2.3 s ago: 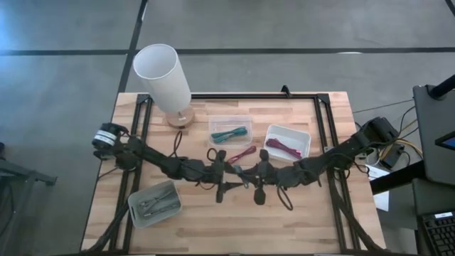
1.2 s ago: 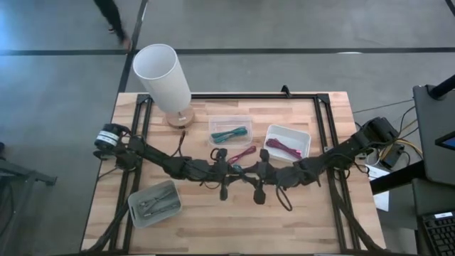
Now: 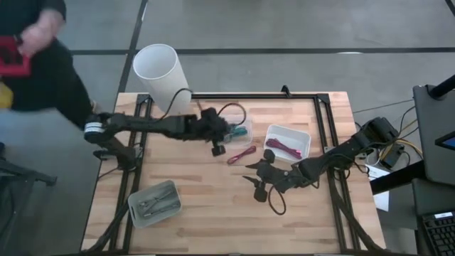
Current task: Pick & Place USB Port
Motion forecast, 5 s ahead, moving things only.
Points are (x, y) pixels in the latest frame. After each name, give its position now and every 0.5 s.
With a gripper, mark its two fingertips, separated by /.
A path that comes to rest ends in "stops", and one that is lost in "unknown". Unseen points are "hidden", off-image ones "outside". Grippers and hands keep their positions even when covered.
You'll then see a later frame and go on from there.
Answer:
teal coiled USB cable: (234, 130) (231, 134) (229, 139) stops
robot's left gripper: (227, 132)/(227, 133) (229, 136)/(229, 137) (226, 140)/(226, 141) (228, 137)/(228, 142) (236, 129)/(236, 135) (235, 156)/(236, 163) (231, 160)/(233, 165) (229, 162)/(231, 170) (229, 158)/(233, 166) (233, 154)/(236, 162) (230, 152)/(234, 160)

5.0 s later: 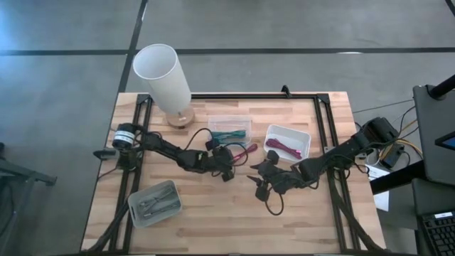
magenta coiled USB cable: (244, 154) (244, 154) (244, 153) (245, 154) (247, 161) (251, 168) (253, 170) (255, 171) (255, 171) (255, 171) (272, 159)
robot's left gripper: (230, 152)/(234, 160) (232, 153)/(236, 161) (231, 154)/(235, 162) (232, 156)/(234, 161) (234, 163)/(234, 164) (242, 167)/(243, 168) (243, 173)/(243, 174) (245, 172)/(245, 172) (244, 171)/(244, 172) (244, 169)/(244, 172) (244, 167)/(244, 172)
robot's right gripper: (247, 176)/(250, 167) (248, 176)/(250, 167) (248, 176)/(250, 167) (248, 176)/(251, 167) (248, 176)/(251, 168) (250, 176)/(252, 168) (252, 175)/(254, 167) (252, 175)/(253, 168) (252, 172)/(252, 171) (253, 172)/(253, 172) (270, 159)/(271, 158)

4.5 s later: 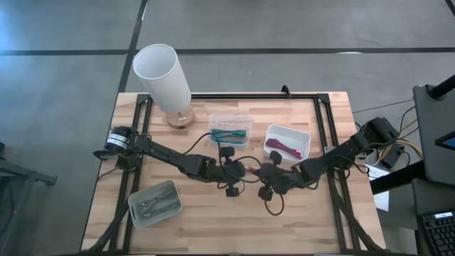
magenta coiled USB cable: (255, 171) (272, 159) (288, 142) stops
robot's left gripper: (244, 169)/(244, 172) (244, 167)/(244, 172) (243, 167)/(244, 172) (244, 167)/(244, 172) (243, 167)/(244, 172) (243, 167)/(244, 172) (238, 162)/(239, 167) (211, 148)/(213, 153) (195, 144)/(197, 149) (186, 140)/(188, 144) (181, 139)/(182, 143)
robot's right gripper: (253, 172)/(253, 172) (270, 159)/(271, 158) (288, 142)/(289, 142) (282, 142)/(282, 141) (283, 139)/(284, 138) (279, 139)/(282, 136) (265, 147)/(267, 143) (274, 156)/(274, 152) (281, 163)/(280, 160) (291, 159)/(290, 156) (290, 162)/(290, 159)

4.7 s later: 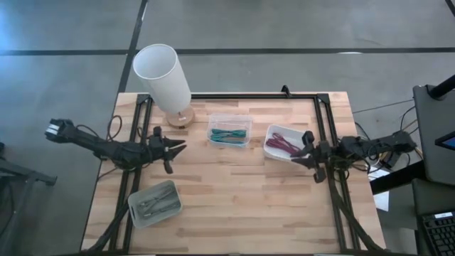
robot's left gripper: (184, 141)/(186, 145) (178, 138)/(179, 142) stops

